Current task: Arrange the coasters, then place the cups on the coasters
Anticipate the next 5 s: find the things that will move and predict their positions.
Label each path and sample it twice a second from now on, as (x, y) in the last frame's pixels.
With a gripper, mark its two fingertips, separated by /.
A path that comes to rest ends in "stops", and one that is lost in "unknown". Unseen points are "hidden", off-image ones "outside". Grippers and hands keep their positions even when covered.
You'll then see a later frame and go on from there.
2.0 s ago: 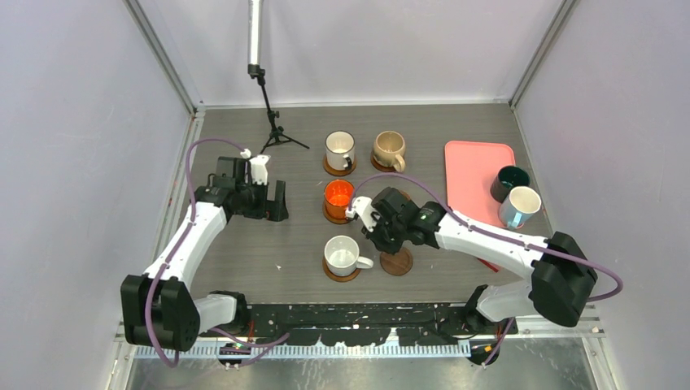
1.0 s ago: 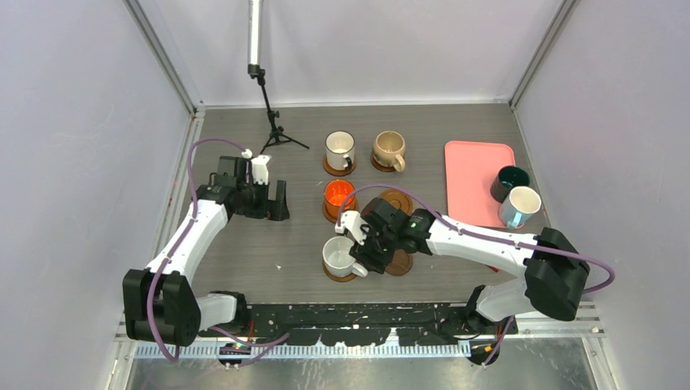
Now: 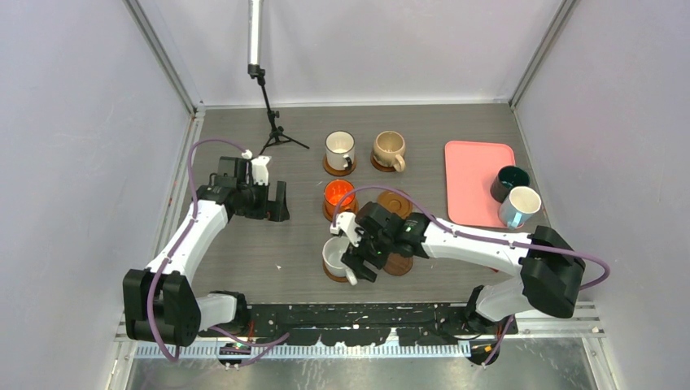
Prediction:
light blue mug: (520, 207) (520, 207) (520, 207) (520, 207) (519, 207) (517, 203) (516, 199) (518, 198) (510, 195) (459, 183) (408, 171)
robot's left gripper: (260, 212)/(288, 215) (260, 211)/(288, 216) (262, 208)/(289, 213) (263, 204)/(290, 208) (262, 203)/(290, 207) (264, 205)/(291, 208) (264, 206)/(292, 209) (265, 206)/(292, 209) (266, 203)/(293, 206) (267, 203)/(294, 206) (266, 195)/(293, 198)
robot's right gripper: (359, 275)/(368, 251) (401, 218)/(417, 198) (481, 199)/(508, 199) (496, 216)/(519, 228) (504, 216)/(520, 224) (504, 214)/(516, 222) (506, 218)/(512, 221) (509, 223)/(514, 225) (510, 219)/(515, 221) (487, 195)/(492, 195) (420, 192)/(424, 189)

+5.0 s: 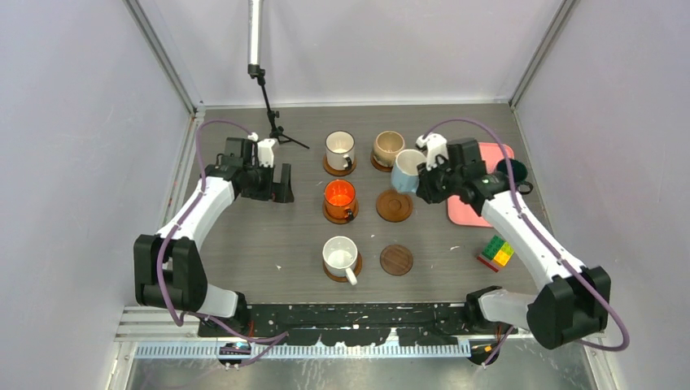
light blue mug: (408, 171) (399, 183) (397, 191) stops
robot's right gripper: (419, 192)/(423, 190) (407, 207)/(410, 204) (408, 212)/(411, 209) (410, 212)/(413, 210) (406, 213)/(415, 206) (410, 226)/(426, 209) (440, 197)/(458, 182) (504, 180)/(524, 167) (528, 191)/(540, 175) (524, 195)/(531, 180) (512, 193)/(515, 187)

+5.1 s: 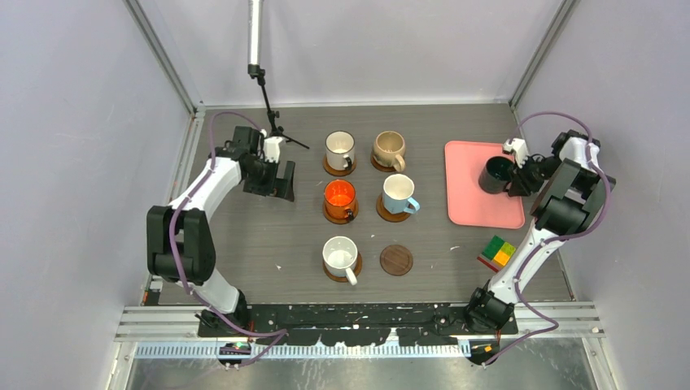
dark green mug: (498, 175) (496, 174) (488, 149) (449, 170) (406, 223) (398, 247) (396, 255) stops
robot's right gripper: (509, 193)/(511, 190) (506, 193)/(509, 191) (503, 171)/(507, 169) (453, 191)/(458, 189) (420, 246)/(423, 243) (420, 264)/(422, 260) (418, 267)/(419, 262) (417, 266)/(419, 261) (417, 271)/(422, 258) (413, 266)/(420, 241) (426, 239)/(434, 225)

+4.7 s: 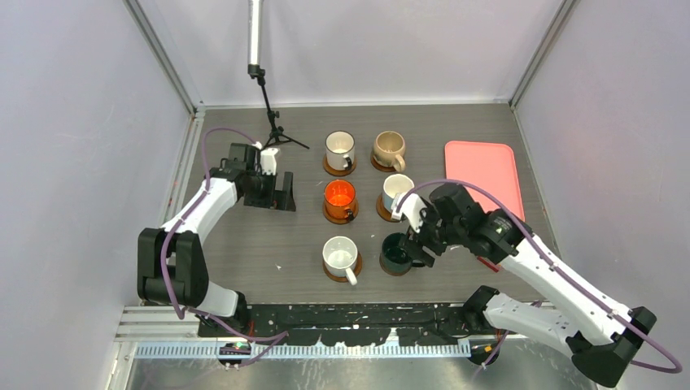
robot's right gripper: (410, 254)/(420, 228) (431, 246)/(438, 234) (429, 252)/(435, 241) (427, 260)/(433, 246) (422, 267)/(432, 245) (430, 262)/(441, 241) (434, 208)/(442, 200) (426, 197)/(436, 187) (418, 203)/(430, 189) (420, 204)/(432, 189) (452, 173)/(468, 168)

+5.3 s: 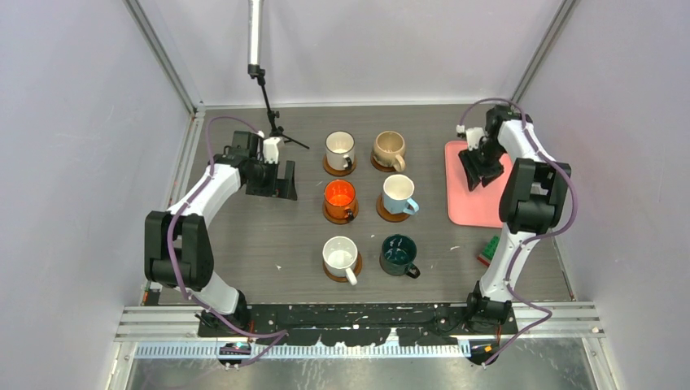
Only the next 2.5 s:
pink tray: (483, 184) (482, 185) (480, 192) (478, 199) stops
robot's left gripper: (270, 194)/(296, 197) (270, 194)/(296, 197) (270, 194)/(296, 197) (270, 195)/(296, 197) (265, 177)/(292, 183) (227, 170)/(256, 170)
robot's right gripper: (470, 189)/(481, 185) (456, 222)/(467, 217) (451, 235)/(461, 230) (449, 244)/(460, 239) (450, 186)/(470, 180) (473, 163)/(497, 166)

